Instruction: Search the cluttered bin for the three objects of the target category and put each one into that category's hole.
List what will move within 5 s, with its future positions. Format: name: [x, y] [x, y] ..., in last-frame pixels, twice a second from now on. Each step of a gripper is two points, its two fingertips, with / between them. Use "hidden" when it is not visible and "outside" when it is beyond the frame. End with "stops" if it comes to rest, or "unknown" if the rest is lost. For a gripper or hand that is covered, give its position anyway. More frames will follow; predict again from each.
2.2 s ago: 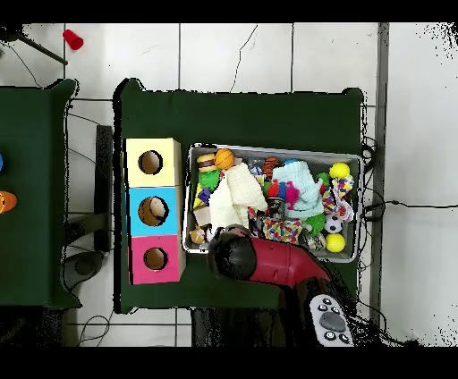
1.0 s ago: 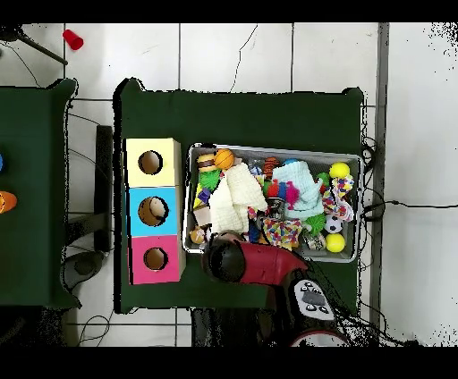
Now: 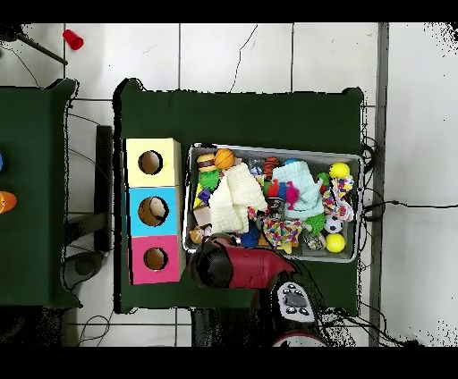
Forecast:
gripper: [219, 236]/[233, 235] [223, 235]/[236, 234] [230, 234]/[235, 233] [231, 233]/[236, 233] [221, 234]/[226, 234] [211, 240]/[211, 240] [204, 252]/[204, 252] [202, 253]/[212, 253] [208, 255]/[222, 255] [219, 247]/[233, 248] [232, 250]/[245, 252]

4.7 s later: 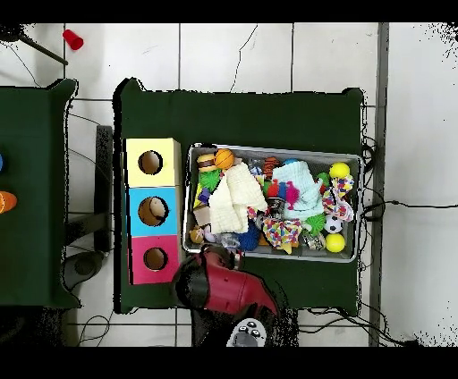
small clear plastic bottle: [230, 242] [235, 242] [235, 242] [235, 242] [235, 242] [237, 241] [238, 239] [236, 238] [226, 240] [214, 243] [201, 243]
gripper: [226, 245]/[240, 247] [232, 249]/[245, 252] [231, 248]/[244, 251] [231, 248]/[244, 251] [231, 248]/[244, 251] [232, 245]/[245, 248] [237, 237]/[245, 238] [237, 236]/[242, 237] [223, 243]/[228, 244] [212, 252]/[217, 253] [199, 249]/[205, 250]

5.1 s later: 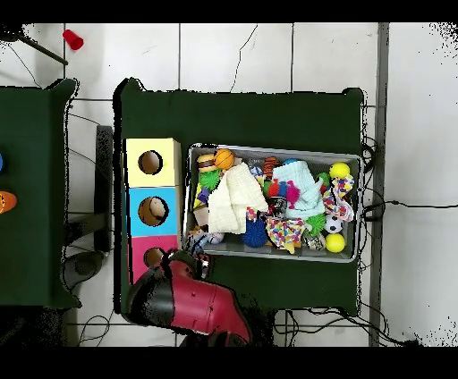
small clear plastic bottle: [198, 242] [168, 245] [155, 233] [150, 224] [148, 221] [152, 214] [157, 210] stops
gripper: [196, 248]/[202, 249] [168, 251]/[174, 252] [151, 238]/[157, 239] [147, 227]/[152, 229] [143, 228]/[149, 230] [138, 229]/[152, 235] [143, 228]/[156, 234] [146, 227]/[160, 234] [178, 216]/[191, 224] [214, 212]/[227, 221] [234, 203]/[247, 212]

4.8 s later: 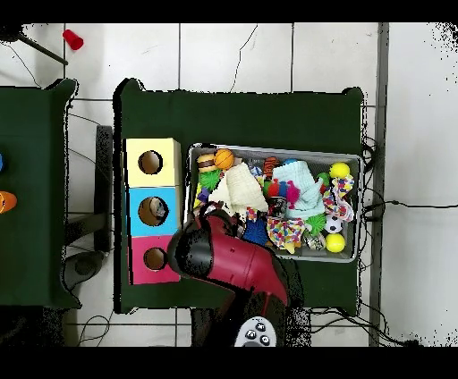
gripper: [227, 205]/[240, 214] [238, 202]/[250, 211] [244, 196]/[256, 204] [245, 187]/[257, 194] [249, 177]/[261, 184] [260, 162]/[272, 169] [265, 153]/[277, 159] [257, 156]/[270, 162] [247, 155]/[259, 161] [242, 156]/[255, 161] [243, 156]/[256, 160]

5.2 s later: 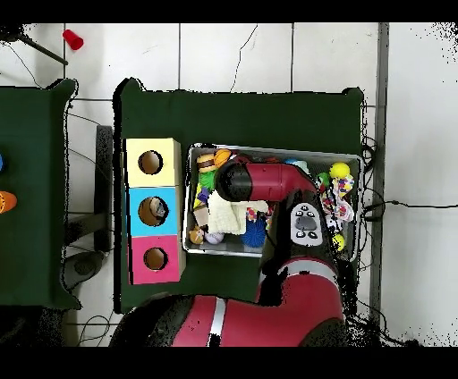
small clear plastic bottle: hidden hidden hidden hidden hidden [257, 171] [255, 170] [251, 165] [244, 162] [243, 154] [237, 151]
gripper: [244, 156]/[256, 161] [247, 159]/[260, 163] [251, 162]/[263, 166] [254, 165]/[266, 169] [255, 165]/[266, 168] [258, 168]/[263, 169] [257, 174]/[259, 174] [253, 168]/[256, 169] [243, 166]/[246, 167] [245, 157]/[248, 158] [243, 153]/[246, 154]

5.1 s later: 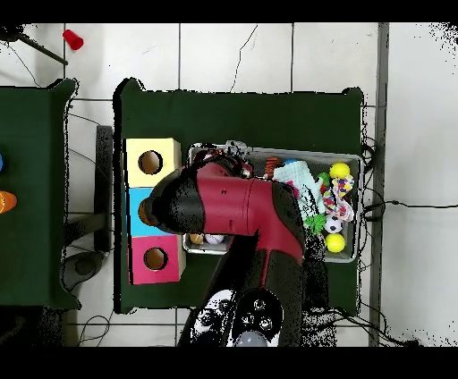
small clear plastic bottle: [236, 152] [212, 174] [176, 197] [160, 208] [160, 216] [163, 222] [161, 225] [162, 225] [166, 230] [167, 228] [168, 227]
gripper: [237, 157]/[239, 158] [209, 182]/[212, 183] [176, 202]/[178, 203] [157, 213]/[160, 214] [158, 220]/[160, 222] [162, 224]/[164, 226] [158, 226]/[160, 228] [159, 225]/[161, 227] [162, 222]/[174, 231] [162, 222]/[174, 232] [164, 217]/[176, 227]

